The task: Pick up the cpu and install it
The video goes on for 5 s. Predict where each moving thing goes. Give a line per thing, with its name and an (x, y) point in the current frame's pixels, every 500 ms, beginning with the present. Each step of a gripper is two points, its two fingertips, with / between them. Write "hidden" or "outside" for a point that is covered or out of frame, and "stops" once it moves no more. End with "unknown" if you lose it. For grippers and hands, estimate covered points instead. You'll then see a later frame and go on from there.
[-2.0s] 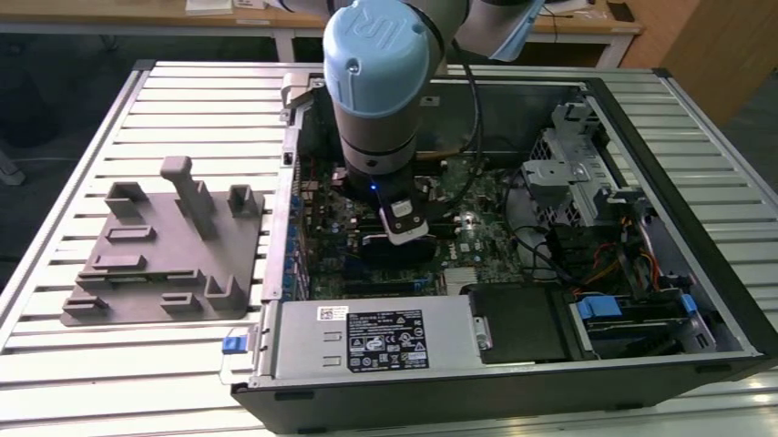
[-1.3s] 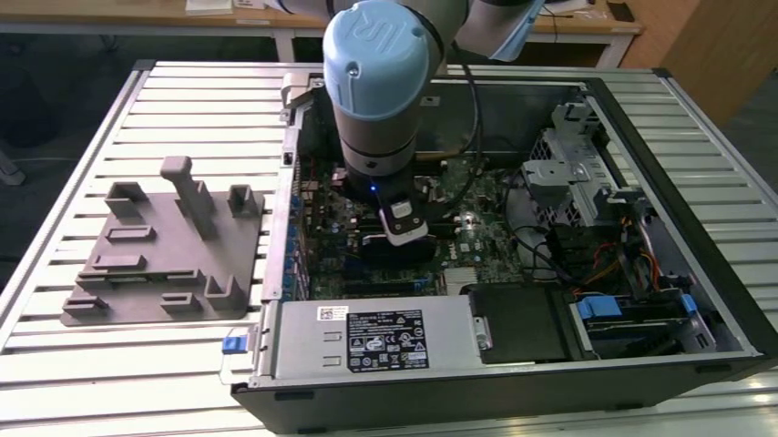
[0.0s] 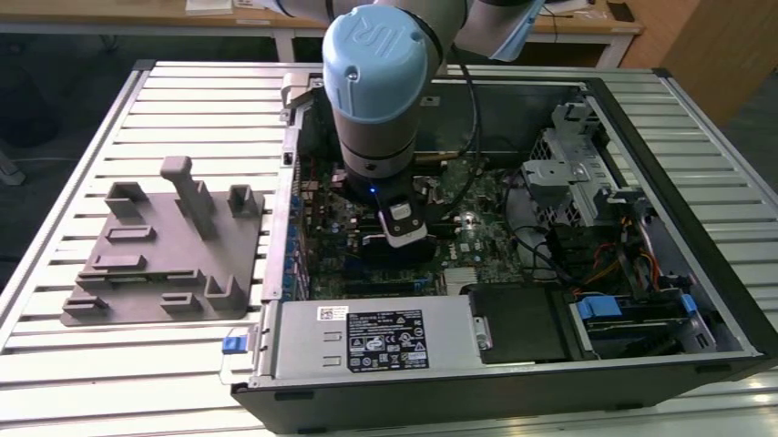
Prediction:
gripper: (381, 216)/(381, 216) (381, 216)/(381, 216) (381, 216)/(381, 216) (381, 215)/(381, 215) (381, 212)/(381, 212) (382, 208)/(381, 208) (382, 211)/(382, 211) (385, 213)/(385, 213) (389, 209)/(389, 209) (391, 203)/(390, 203) (395, 203)/(395, 203)

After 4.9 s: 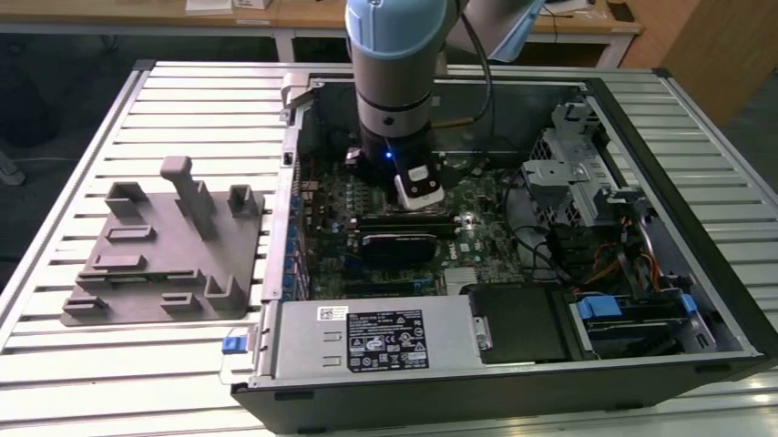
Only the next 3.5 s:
gripper: (394, 203)/(394, 202) (401, 202)/(400, 202) (409, 201)/(409, 201) (413, 198)/(413, 198) (413, 196)/(413, 196) (414, 195)/(413, 195) (414, 192)/(414, 192) (415, 188)/(414, 187)

